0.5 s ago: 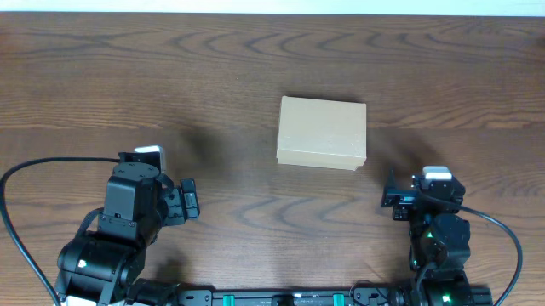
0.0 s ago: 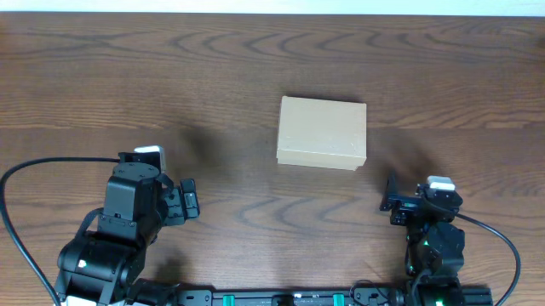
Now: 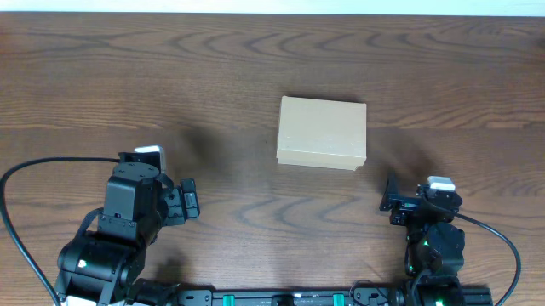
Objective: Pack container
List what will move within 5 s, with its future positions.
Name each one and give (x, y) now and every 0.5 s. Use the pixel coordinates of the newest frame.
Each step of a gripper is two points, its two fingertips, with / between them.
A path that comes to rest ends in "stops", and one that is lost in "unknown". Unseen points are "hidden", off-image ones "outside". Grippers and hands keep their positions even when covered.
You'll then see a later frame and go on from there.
robot's left gripper: (145, 186)/(192, 182) (145, 186)/(192, 182) (145, 186)/(192, 182) (145, 186)/(192, 182) (145, 186)/(192, 182) (143, 178)/(190, 174) (86, 148)/(136, 137) (92, 164)/(140, 153) (90, 168)/(139, 156) (99, 172)/(145, 161) (113, 179)/(156, 169)
robot's right gripper: (392, 174)/(438, 178) (401, 168)/(446, 175) (400, 167)/(445, 174) (395, 168)/(439, 172) stops

